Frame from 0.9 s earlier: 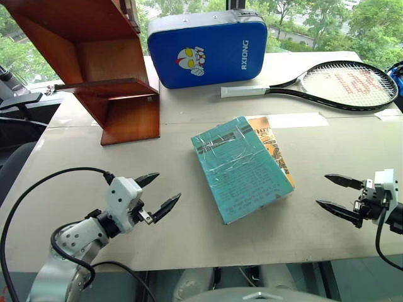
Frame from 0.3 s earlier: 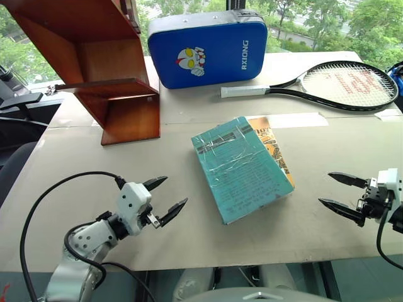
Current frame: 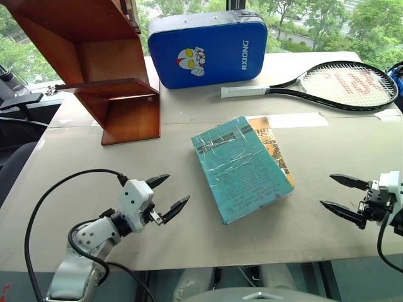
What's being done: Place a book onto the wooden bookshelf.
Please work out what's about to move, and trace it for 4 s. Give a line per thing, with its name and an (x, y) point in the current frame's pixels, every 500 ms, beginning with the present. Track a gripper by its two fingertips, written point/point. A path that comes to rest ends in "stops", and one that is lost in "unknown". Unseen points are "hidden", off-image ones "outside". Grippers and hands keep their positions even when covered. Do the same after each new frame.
teal book: (240, 167) (240, 167) (244, 168) (243, 167) (239, 138) (248, 56) (188, 61) (143, 68) (98, 75)
left gripper: (170, 175)/(190, 196) (187, 180)/(205, 191) (220, 183)/(226, 179) (222, 183)/(227, 179) (221, 162)/(225, 158) (193, 80)/(197, 80) (129, 69)/(132, 73) (92, 73)/(94, 79) (54, 77)/(55, 84)
right gripper: (329, 176)/(319, 201) (329, 174)/(321, 201) (331, 172)/(323, 206) (335, 172)/(327, 207) (339, 154)/(331, 188) (340, 116)/(333, 148) (333, 89)/(326, 117) (322, 81)/(314, 107) (311, 74)/(303, 96)

